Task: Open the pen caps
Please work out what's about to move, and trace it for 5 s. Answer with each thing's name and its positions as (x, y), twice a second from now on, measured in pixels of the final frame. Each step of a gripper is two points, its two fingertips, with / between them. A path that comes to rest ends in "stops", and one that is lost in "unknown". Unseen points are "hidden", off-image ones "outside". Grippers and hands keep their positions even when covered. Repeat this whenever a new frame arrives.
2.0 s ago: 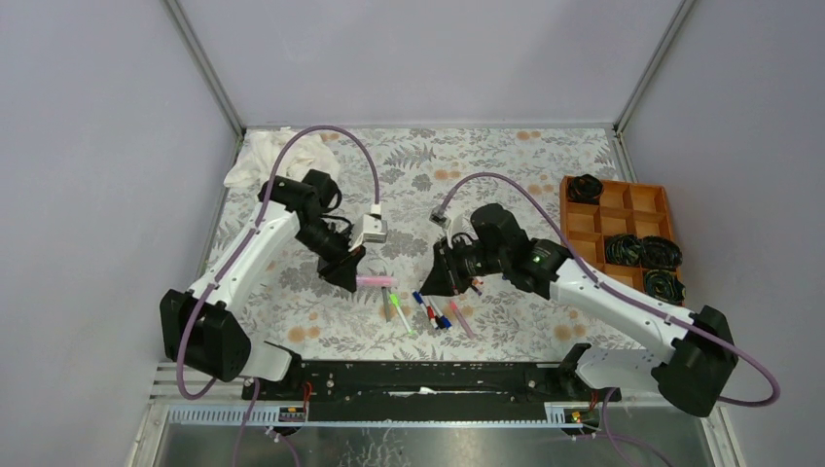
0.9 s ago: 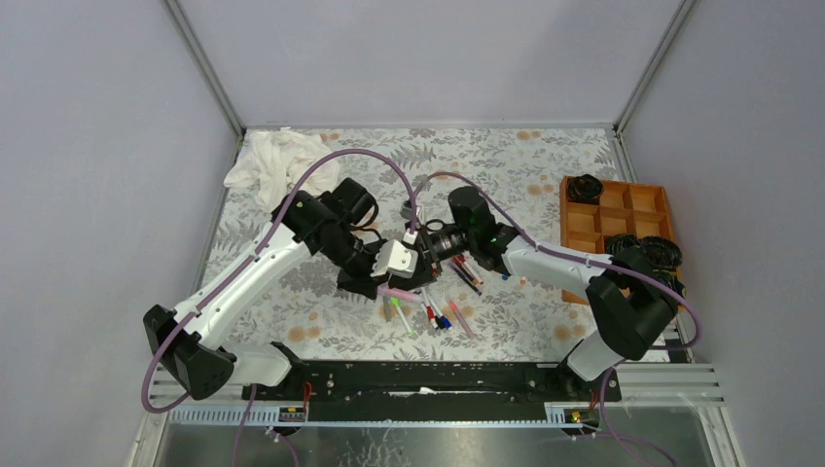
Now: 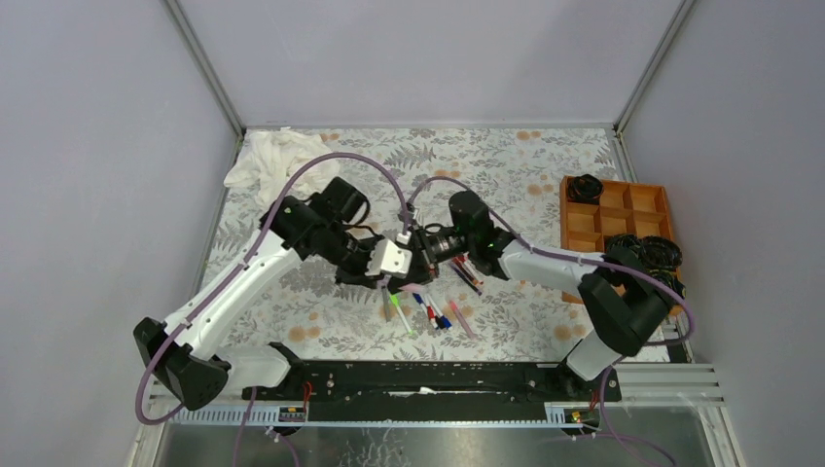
robot's left gripper: (376, 279)/(375, 285) (353, 262)/(352, 267) (340, 264)/(341, 268) (340, 253)/(346, 264) (328, 189)/(351, 214) (288, 193)/(317, 210) (250, 231)/(270, 234) (256, 235)/(271, 236) (289, 237)/(293, 238) (305, 234)/(326, 239) (294, 204)/(321, 213)
robot's right gripper: (389, 288)/(391, 290) (416, 305)/(418, 307) (465, 254)/(472, 256) (498, 248)/(506, 250) (496, 243)/(503, 244) (494, 243)/(505, 245) (492, 242)/(507, 245) (491, 237)/(503, 240) (495, 240)/(500, 241) (488, 236)/(504, 239) (422, 277)/(427, 275)

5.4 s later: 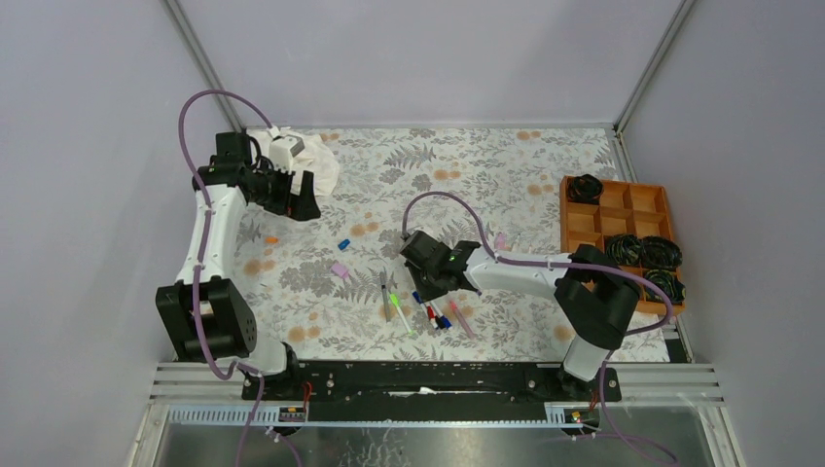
white marker with red tip: (428, 307) (429, 306) (431, 303) (427, 284) (401, 246) (394, 233) (390, 228) (386, 221) (384, 211) (386, 216) (393, 242)
red marker cap: (431, 313) (431, 313) (433, 311) (430, 295) (404, 255) (396, 242) (391, 237) (385, 230) (382, 220) (380, 226) (379, 252)
robot's left gripper: (291, 203)/(319, 212) (297, 207)/(324, 216) (303, 213)/(329, 223) (319, 216)/(342, 227) (333, 218)/(353, 227) (349, 221)/(366, 232) (335, 212)/(356, 228) (362, 223)/(382, 242) (377, 223)/(390, 234) (383, 228)/(383, 228) (376, 262)/(376, 262)
robot's right gripper: (421, 296)/(424, 295) (417, 287)/(426, 284) (427, 285)/(429, 284) (421, 272)/(423, 272) (393, 217)/(394, 217) (391, 206)/(393, 206) (390, 203)/(392, 203) (387, 188)/(388, 188) (387, 182)/(388, 183) (383, 184)/(392, 187) (413, 200)/(427, 207)

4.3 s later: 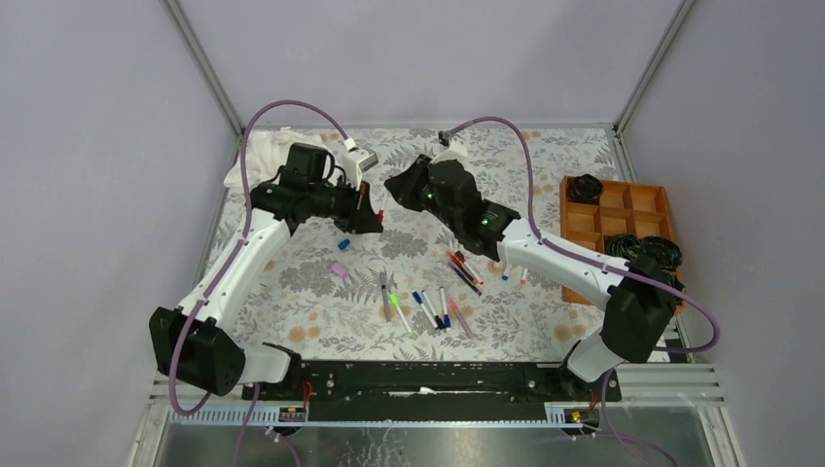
white marker with red tip: (384, 208) (391, 234) (396, 253) (398, 263) hidden (406, 273) (408, 275) (409, 274) (412, 273) (414, 270) (468, 273)
red marker cap: (380, 217) (379, 244) (381, 261) (383, 268) hidden hidden hidden hidden hidden hidden hidden
robot's left gripper: (384, 228)/(384, 228) (376, 246)/(376, 246) (377, 273)/(377, 273) (375, 273)/(375, 273) (376, 278)/(376, 279) (379, 283)/(378, 288) (383, 279)/(383, 293) (385, 278)/(385, 294) (386, 285)/(386, 285) (389, 269)/(388, 271) (340, 267)/(340, 270)
robot's right gripper: (387, 182)/(389, 183) (416, 181)/(433, 189) (399, 233)/(410, 239) (391, 266)/(398, 271) (392, 276)/(392, 276) (394, 282)/(394, 282) (394, 282)/(394, 282) (392, 280)/(392, 281) (392, 281)/(392, 281) (401, 273)/(401, 273) (435, 278)/(435, 278)

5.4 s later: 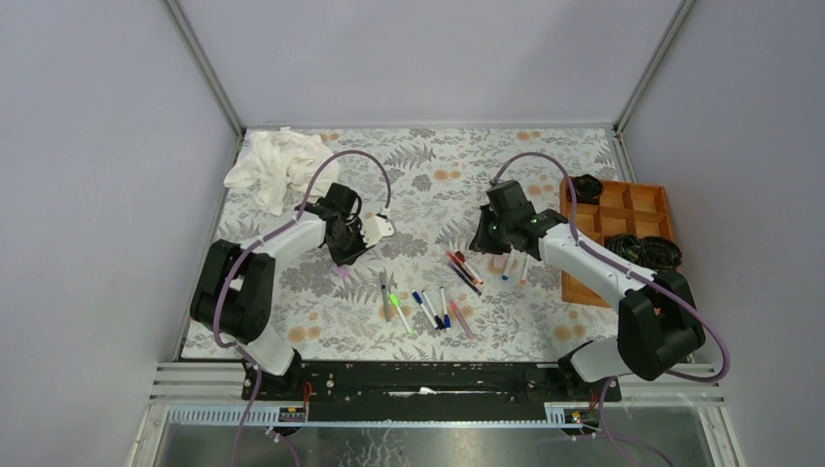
white marker with red tip: (495, 255) hidden hidden (518, 267) stops
white marker with red tip: (468, 266) (468, 266) (468, 266) (468, 266) (468, 266) (468, 266) (468, 266) (469, 266) (467, 260) (426, 265) (399, 284)
red marker cap: (460, 257) (460, 257) (460, 257) (460, 257) hidden hidden hidden hidden hidden (400, 255) (385, 274)
thin dark purple pen: (464, 279) (464, 279) (464, 279) (464, 279) (464, 279) (464, 279) (464, 279) (464, 279) (455, 284) stops
robot's left gripper: (351, 260)/(352, 262) (344, 246)/(357, 271) (326, 180)/(349, 206) (318, 177)/(345, 200) (322, 178)/(348, 201) (328, 192)/(351, 215) (331, 198)/(353, 222) (334, 202)/(354, 226) (341, 215)/(358, 239) (368, 247)/(372, 278) (388, 266)/(385, 291)
robot's right gripper: (473, 247)/(473, 247) (498, 235)/(499, 235) (505, 241)/(508, 241) (503, 243)/(511, 244) (471, 242)/(479, 242) (459, 258)/(461, 258) (467, 260)/(471, 259) (469, 262)/(475, 261) (472, 262)/(472, 262) (416, 253)/(416, 253) (392, 280)/(392, 280)

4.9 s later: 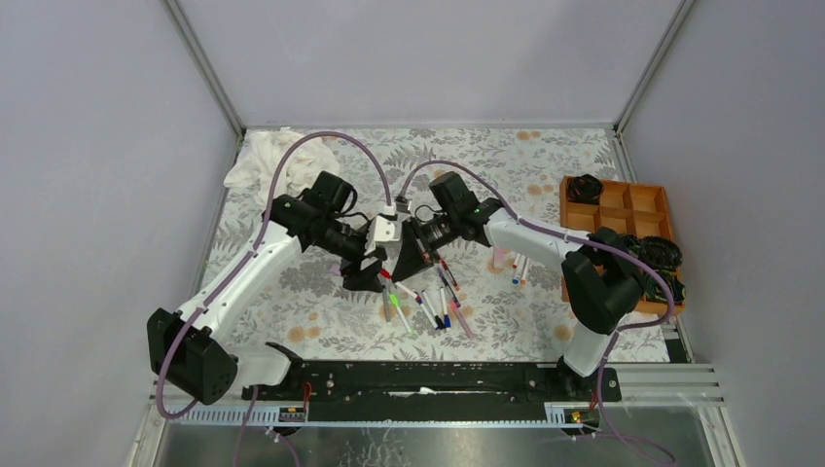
white marker with red tip: (400, 285) (398, 279) (398, 283) (419, 297) (468, 268) (500, 257) (512, 259) stops
red marker cap: (385, 273) (383, 279) (383, 281) hidden hidden hidden (326, 254) stops
robot's left gripper: (387, 262)/(384, 291) (383, 285)/(383, 286) (381, 286)/(381, 288) (355, 262)/(354, 263) (346, 260)/(346, 261) (347, 254)/(353, 271) (345, 203)/(361, 231) (319, 197)/(344, 217) (327, 204)/(350, 225) (333, 212)/(352, 233) (335, 216)/(352, 237)
robot's right gripper: (393, 280)/(393, 280) (387, 277)/(388, 277) (387, 283)/(387, 283) (403, 287)/(403, 287) (447, 271)/(447, 271) (504, 243)/(504, 243) (512, 244)/(517, 245) (499, 234)/(514, 237) (443, 270)/(451, 269) stops

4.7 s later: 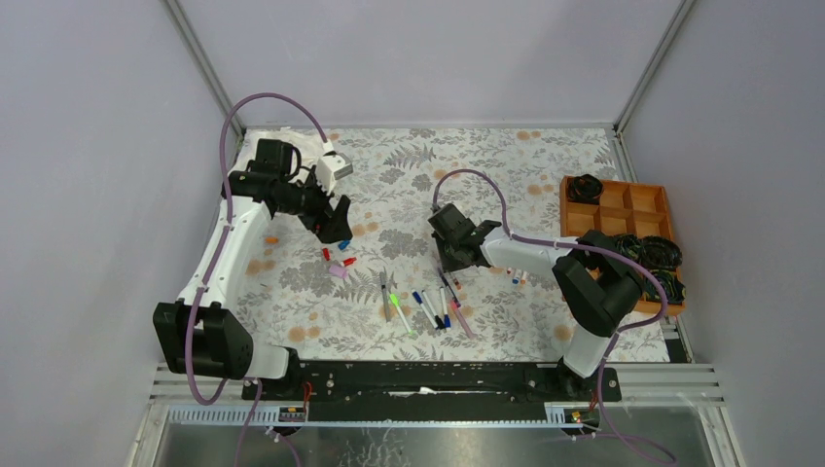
thin red-orange pen: (450, 271) (450, 271) (445, 267) (427, 250) (415, 265) (403, 279) (404, 280) (406, 281) (428, 283) (483, 259) (505, 257)
robot's left gripper: (334, 214)/(352, 235) (336, 217)/(352, 238) (339, 220)/(354, 242) (357, 237)/(361, 268) (378, 255)/(374, 285) (380, 279)/(379, 284) (379, 282)/(378, 285) (376, 279)/(375, 282) (340, 257)/(339, 261) (353, 255)/(354, 258) (354, 254)/(360, 266)
robot's right gripper: (446, 266)/(450, 265) (447, 268)/(452, 266) (450, 267)/(450, 267) (417, 248)/(417, 248) (398, 276)/(398, 276) (395, 280)/(395, 280) (384, 284)/(386, 285) (385, 286)/(385, 286) (411, 295)/(411, 295) (476, 250)/(476, 250) (509, 244)/(509, 244)

